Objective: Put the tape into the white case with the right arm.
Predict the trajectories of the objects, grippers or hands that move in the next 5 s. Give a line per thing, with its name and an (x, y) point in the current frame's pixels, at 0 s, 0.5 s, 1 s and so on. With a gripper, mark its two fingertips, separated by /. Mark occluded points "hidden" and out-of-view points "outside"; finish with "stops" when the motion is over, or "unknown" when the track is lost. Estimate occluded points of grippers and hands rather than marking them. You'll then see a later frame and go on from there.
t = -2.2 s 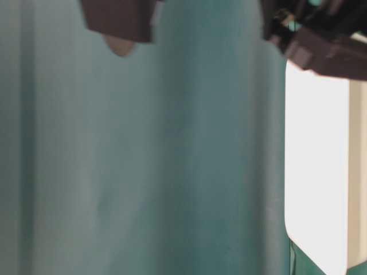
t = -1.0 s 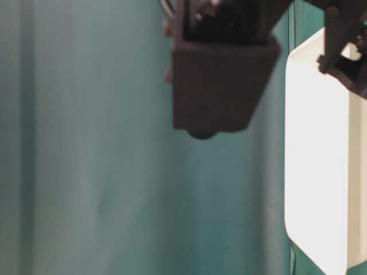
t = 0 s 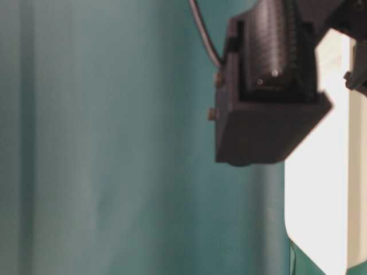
white tape roll: hidden hidden hidden hidden (337, 154) (309, 150) (327, 155) (338, 157) stops
robot's right gripper: outside outside outside outside (317, 157)/(314, 154) (289, 144)/(287, 142) (284, 151)/(279, 146) (303, 142)/(289, 131) (299, 74)/(284, 72) outside outside

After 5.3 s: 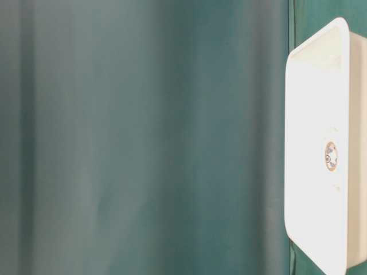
robot's right gripper: outside outside outside outside outside outside outside outside outside (357, 47)/(352, 49) (315, 70)/(312, 70)

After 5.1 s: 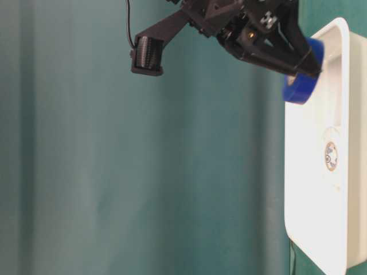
blue tape roll: (303, 71) (309, 81) (331, 90) (341, 90) (344, 89) (344, 89) (344, 89) (344, 89) hidden (344, 89) (344, 89)
robot's right gripper: (311, 73)/(308, 72) (307, 75)/(304, 74) (323, 70)/(303, 67) (300, 16)/(284, 21) outside outside outside outside (341, 65)/(315, 81) outside/(341, 192) outside/(355, 249)

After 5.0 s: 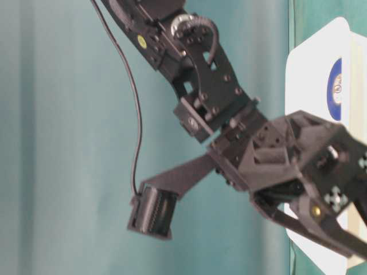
red tape roll: hidden hidden hidden hidden hidden hidden hidden (317, 240) (297, 217) (341, 217) (341, 217)
robot's right gripper: outside/(355, 249) outside outside outside outside outside outside (331, 253)/(326, 249) (307, 228)/(303, 225) (315, 238)/(289, 216) (313, 204)/(287, 187)

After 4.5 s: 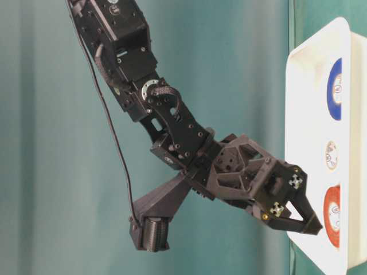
robot's right gripper: (316, 238)/(289, 216) (315, 207)/(288, 190) (319, 100)/(292, 98) (316, 21)/(292, 33) outside outside outside outside outside outside outside

